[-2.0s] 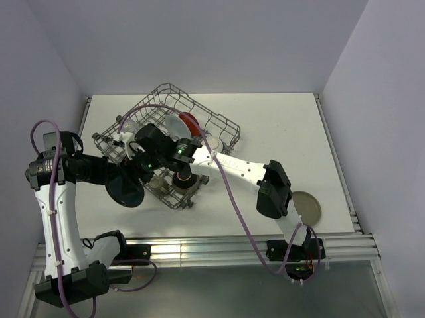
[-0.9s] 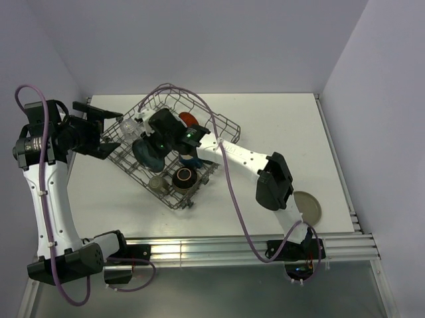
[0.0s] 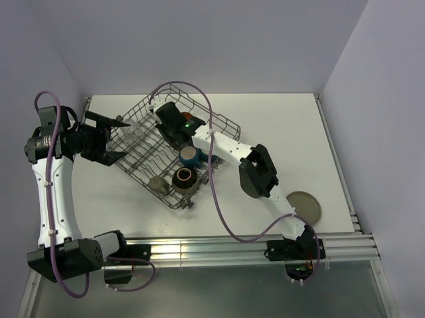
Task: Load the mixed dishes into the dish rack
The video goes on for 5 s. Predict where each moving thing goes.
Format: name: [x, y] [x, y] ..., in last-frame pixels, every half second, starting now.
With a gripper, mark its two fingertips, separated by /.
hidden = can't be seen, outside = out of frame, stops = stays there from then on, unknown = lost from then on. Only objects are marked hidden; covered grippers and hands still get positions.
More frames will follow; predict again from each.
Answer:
olive-grey plate: [302, 209] [302, 209] [302, 209] [302, 209] [302, 209] [302, 209] [302, 209] [304, 210] [304, 210] [292, 200] [276, 193]
robot's left gripper: [125, 152]/[129, 125] [128, 155]/[131, 128] [128, 155]/[131, 128] [128, 155]/[131, 129] [132, 159]/[135, 133] [162, 154]/[175, 133] [227, 155]/[245, 147] [228, 161]/[247, 157] [226, 163]/[246, 161] [228, 166]/[248, 166] [227, 184]/[246, 186]
robot's right gripper: [170, 135]/[173, 133] [169, 137]/[171, 135] [169, 137]/[172, 135] [168, 142]/[176, 135] [165, 132]/[178, 121] [205, 100]/[227, 97] [278, 139]/[298, 149] [289, 187]/[294, 192] [291, 197]/[291, 197] [280, 189]/[280, 189] [260, 173]/[260, 174]

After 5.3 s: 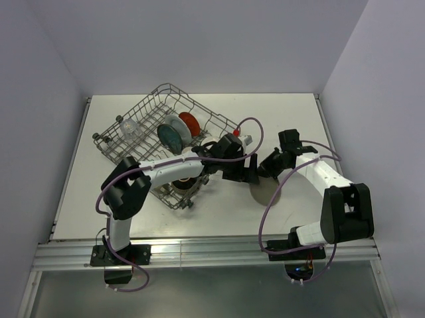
olive-grey plate: [265, 189] [258, 189] [255, 187] [247, 180] [233, 171] [220, 161] [203, 137] [186, 117] [169, 129] [166, 145] [164, 146]
robot's left gripper: [241, 180]/[258, 183] [242, 184]/[257, 187] [247, 187]/[249, 187] [236, 180]/[238, 181] [215, 165]/[217, 165] [210, 155]/[212, 155] [198, 146]/[199, 145] [140, 151]/[160, 136] [115, 172]/[136, 154] [112, 176]/[132, 160] [113, 179]/[134, 163]
robot's right gripper: [254, 173]/[254, 173] [250, 172]/[250, 172] [248, 172]/[248, 172] [244, 148]/[258, 160] [237, 148]/[249, 157] [223, 147]/[227, 151] [213, 151]/[214, 152] [192, 122]/[195, 122] [173, 138]/[176, 136] [172, 148]/[175, 146] [168, 153]/[170, 151]

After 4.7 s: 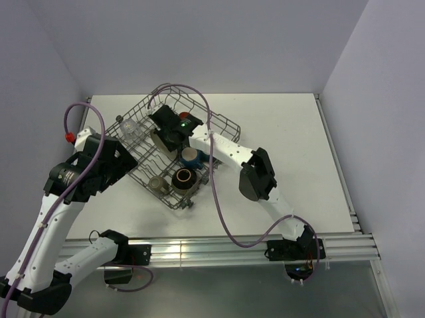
robot's left gripper: [112, 178]/[133, 162] [115, 179]/[136, 164] [118, 179]/[140, 164] [138, 166]/[157, 152] [173, 164]/[185, 150] [176, 171]/[176, 157] [168, 183]/[163, 170] [170, 199]/[166, 183] [175, 209]/[173, 192] [178, 201]/[169, 189] [176, 199]/[165, 192]
robot's right gripper: [170, 147]/[173, 145] [168, 155]/[171, 153] [163, 158]/[178, 146] [174, 134]/[196, 121] [215, 187]/[235, 178] [214, 203]/[228, 194] [221, 218]/[230, 213] [227, 211]/[230, 209] [230, 214]/[238, 218] [231, 214]/[240, 218] [232, 214]/[242, 216]

